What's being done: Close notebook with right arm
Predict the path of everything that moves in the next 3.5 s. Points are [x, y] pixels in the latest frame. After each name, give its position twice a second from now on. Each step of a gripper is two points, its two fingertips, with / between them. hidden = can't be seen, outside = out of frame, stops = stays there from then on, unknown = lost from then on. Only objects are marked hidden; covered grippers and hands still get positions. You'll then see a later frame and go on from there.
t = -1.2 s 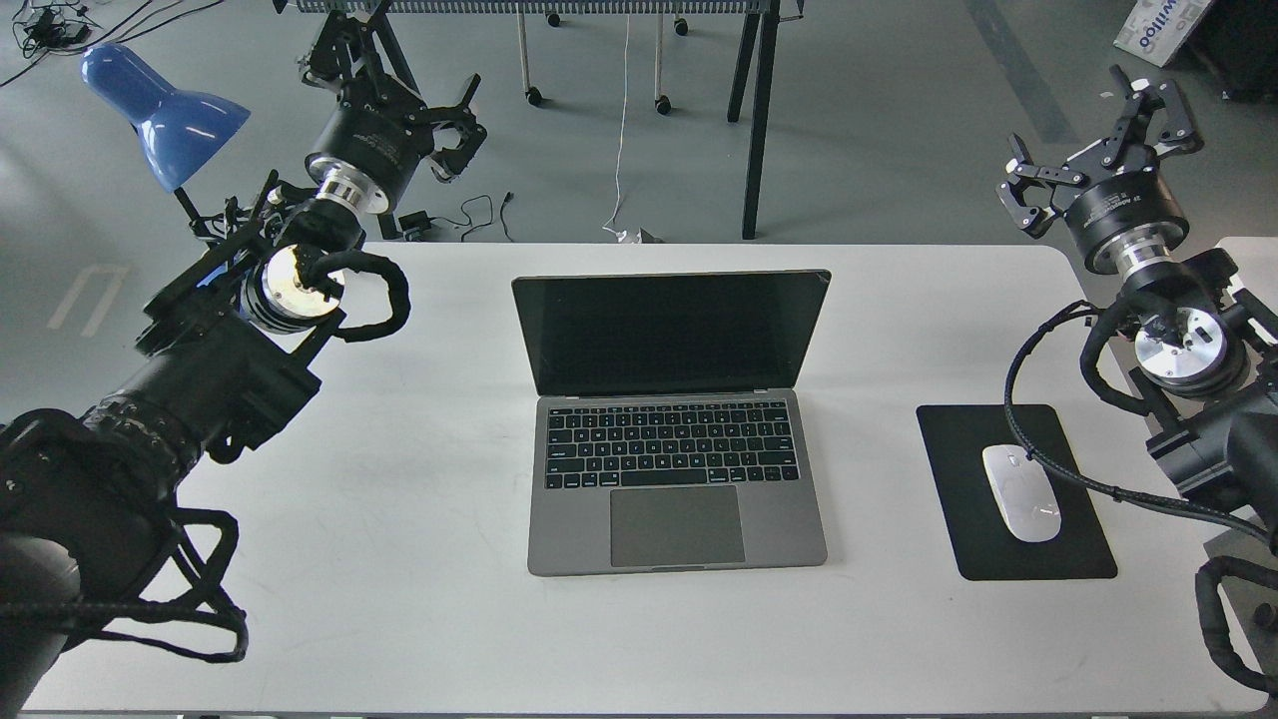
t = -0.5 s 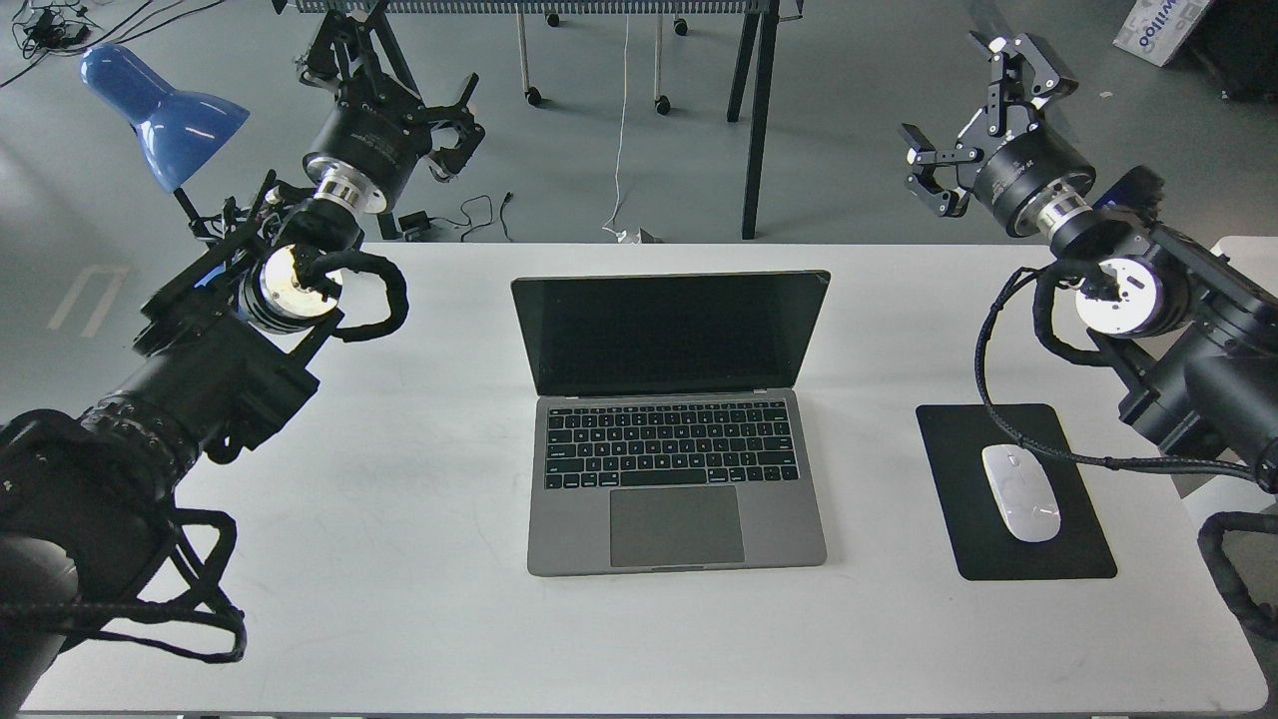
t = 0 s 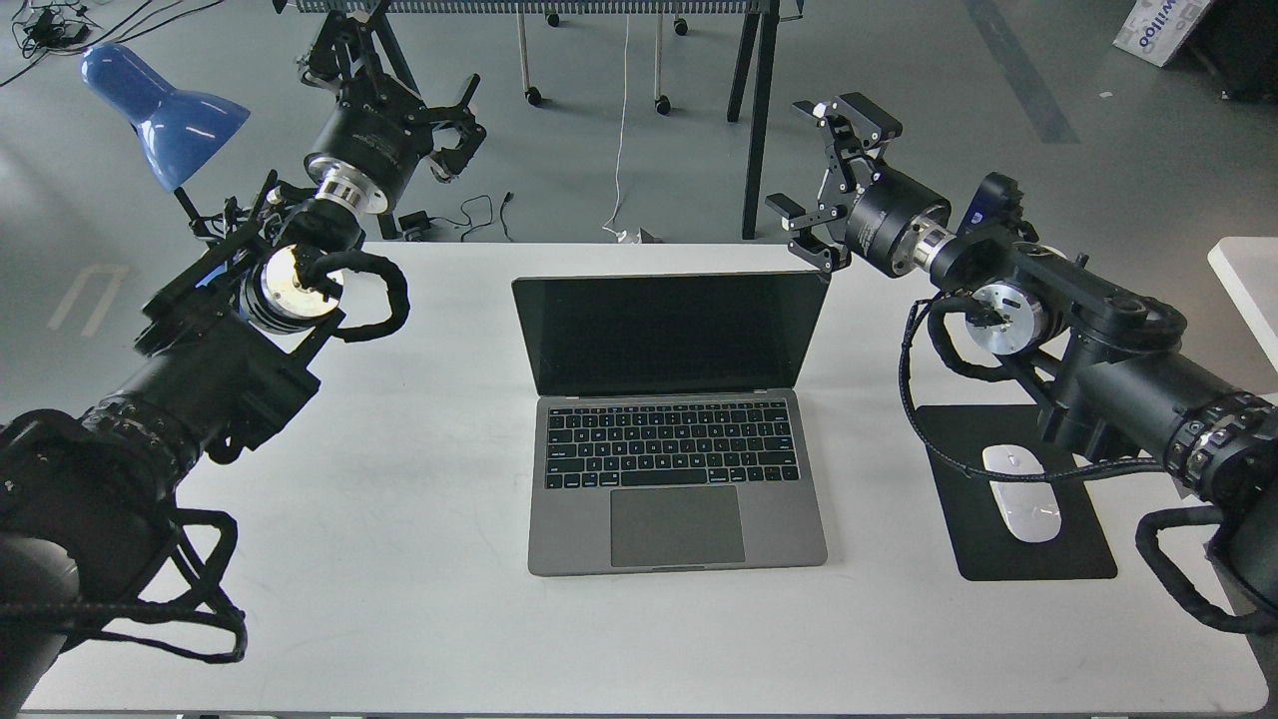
grey laptop: [673, 421] [675, 459] [675, 479] stops
robot's right gripper: [794, 108]/[771, 193] [705, 197]/[699, 279] [717, 324]/[725, 397] [716, 394]/[733, 460] [723, 413]/[741, 477] [756, 289]/[755, 361] [962, 27]/[897, 119] [1117, 18]/[1005, 84]

